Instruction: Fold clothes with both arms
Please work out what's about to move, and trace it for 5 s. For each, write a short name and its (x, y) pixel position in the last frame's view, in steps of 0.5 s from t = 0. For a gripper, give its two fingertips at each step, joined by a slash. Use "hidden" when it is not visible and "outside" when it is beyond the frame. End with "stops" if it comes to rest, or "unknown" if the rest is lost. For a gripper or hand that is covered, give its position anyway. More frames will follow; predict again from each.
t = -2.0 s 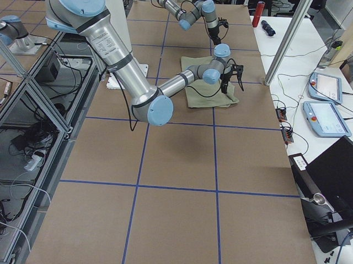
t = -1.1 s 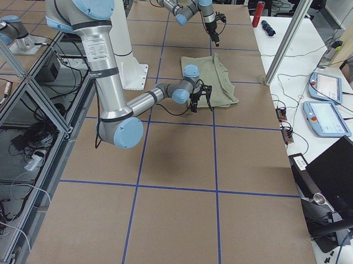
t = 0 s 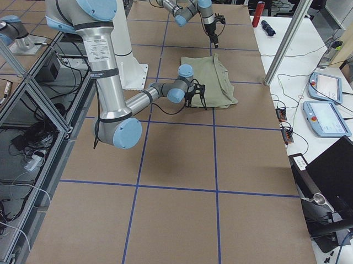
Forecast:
olive green shirt: (207, 82) (196, 90) (185, 97) (183, 99) (180, 100) (178, 102) (178, 102) (178, 102) (178, 102) (182, 97) (187, 90)
robot's left gripper: (212, 43)/(216, 48) (211, 44)/(215, 49) (209, 46)/(213, 50) (206, 47)/(210, 52) (191, 54)/(194, 59) (173, 64)/(177, 69) (172, 66)/(176, 71) (173, 69)/(177, 73) (174, 70)/(176, 73) (181, 69)/(181, 69) (199, 60)/(199, 60)
robot's right gripper: (190, 106)/(190, 106) (176, 107)/(176, 108) (151, 106)/(151, 107) (143, 103)/(142, 109) (167, 89)/(165, 102) (177, 85)/(175, 99) (179, 85)/(176, 99) stops

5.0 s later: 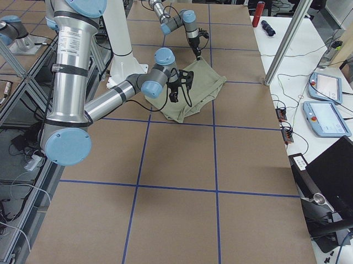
olive green shirt: (187, 90) (194, 87) (201, 84) (208, 80) stops
robot's left gripper: (198, 60)/(198, 61) (216, 56)/(216, 56) (234, 61)/(234, 61) (240, 62)/(241, 63) (241, 55)/(244, 59) (232, 48)/(235, 52) (218, 38)/(220, 41) (215, 36)/(217, 39) stops
robot's right gripper: (180, 87)/(177, 101) (181, 86)/(178, 100) (181, 86)/(178, 100) (182, 86)/(179, 100) (185, 85)/(182, 99) (194, 79)/(192, 91) (195, 76)/(197, 85) (191, 81)/(195, 88) (189, 84)/(194, 91) (189, 86)/(193, 93) (190, 88)/(194, 95)

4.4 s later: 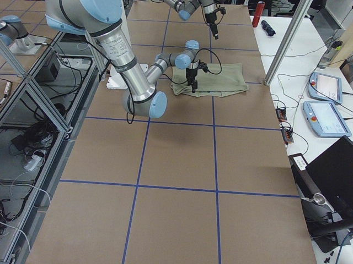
robot's right gripper: (189, 86)/(193, 93) (190, 87)/(194, 94) (193, 92)/(197, 99) (196, 97)/(201, 104) (200, 89)/(205, 96) (202, 87)/(207, 94) (200, 90)/(205, 97) (201, 93)/(206, 100) (204, 100)/(209, 107) (209, 95)/(214, 102) (216, 89)/(221, 96)

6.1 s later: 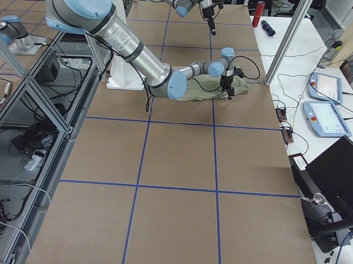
robot's left gripper: (213, 34)/(214, 36) (213, 34)/(214, 36) (213, 34)/(214, 36) (213, 34)/(214, 35) (212, 32)/(213, 34) (211, 31)/(213, 33) (202, 40)/(205, 41) (185, 54)/(190, 56) (175, 64)/(180, 68) (173, 66)/(178, 71) (172, 67)/(178, 72)
robot's right gripper: (223, 93)/(229, 100) (228, 91)/(234, 98) (230, 89)/(236, 96) (231, 91)/(236, 97) (236, 93)/(242, 100) (237, 93)/(243, 100) (234, 84)/(240, 92) (224, 80)/(229, 90) (219, 81)/(223, 91) stops

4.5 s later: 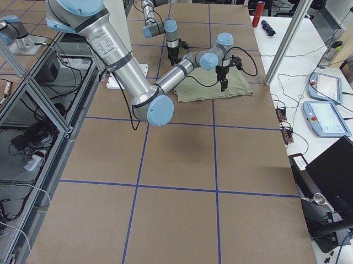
olive green shirt: (211, 83) (211, 83) (210, 83) (209, 83) (207, 82) (206, 82) stops
robot's left gripper: (173, 66)/(178, 71) (172, 67)/(178, 72) (173, 69)/(177, 73) (175, 71)/(176, 71) (175, 69)/(175, 69) (171, 66)/(171, 67) stops
robot's right gripper: (219, 81)/(223, 91) (219, 82)/(223, 91) (219, 81)/(223, 91) (219, 81)/(223, 91) (217, 82)/(220, 92) (198, 80)/(198, 91) (184, 82)/(181, 92) (175, 86)/(170, 94) (174, 89)/(169, 97) (173, 91)/(169, 99) (172, 93)/(170, 98)

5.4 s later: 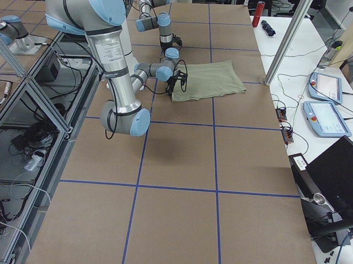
olive green shirt: (204, 81) (199, 80) (195, 79) (191, 78) (188, 76) (192, 76) (198, 75) stops
robot's left gripper: (169, 67)/(169, 67) (169, 66)/(169, 67) (163, 65)/(163, 66) (154, 60)/(154, 60) (154, 55)/(154, 55) (169, 52)/(169, 52) (184, 52)/(184, 52) (192, 53)/(193, 53) (209, 49)/(212, 53) (214, 43)/(218, 49) (220, 32)/(223, 39)
robot's right gripper: (171, 93)/(170, 95) (172, 92)/(171, 93) (169, 88)/(169, 89) (159, 81)/(159, 81) (158, 75)/(158, 75) (179, 70)/(179, 71) (201, 67)/(201, 67) (210, 68)/(209, 69) (217, 72)/(216, 73) (224, 68)/(220, 77) (212, 66)/(210, 75)

